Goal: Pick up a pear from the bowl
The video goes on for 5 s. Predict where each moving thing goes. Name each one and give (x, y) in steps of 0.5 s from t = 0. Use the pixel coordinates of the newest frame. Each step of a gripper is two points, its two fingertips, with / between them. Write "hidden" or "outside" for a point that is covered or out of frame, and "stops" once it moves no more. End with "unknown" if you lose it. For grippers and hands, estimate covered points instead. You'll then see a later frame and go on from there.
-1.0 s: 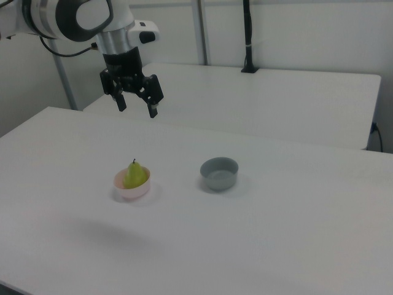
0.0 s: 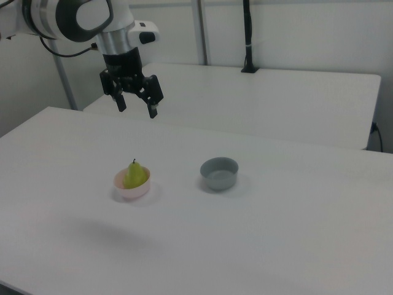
green pear: (135, 176) (135, 176) (135, 176) (135, 176) (135, 176) (135, 177) (134, 177) (134, 177) (134, 168) (142, 154) (163, 156)
gripper: (153, 116)/(125, 110) (152, 118)/(123, 113) (145, 132)/(113, 131) (146, 150)/(119, 147) (149, 168)/(124, 165) (147, 176)/(122, 174) (146, 176)/(123, 174) (143, 177)/(126, 176) (144, 172)/(127, 171) (147, 152)/(129, 150) (176, 148)/(156, 145)

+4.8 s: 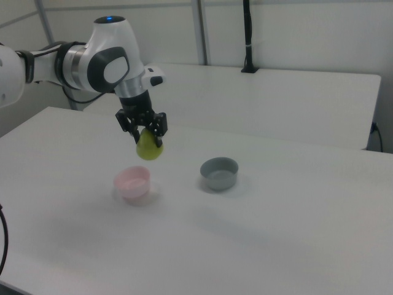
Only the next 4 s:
green pear: (149, 145) (179, 167) (209, 189) (238, 211) (241, 217) (244, 222) stops
gripper: (159, 145)/(140, 143) (199, 156)/(178, 154) (229, 181)/(206, 179) (250, 212)/(227, 209) (254, 224)/(232, 221) (260, 221)/(228, 217) (244, 192)/(211, 189) (190, 140)/(157, 135) (140, 115)/(108, 109)

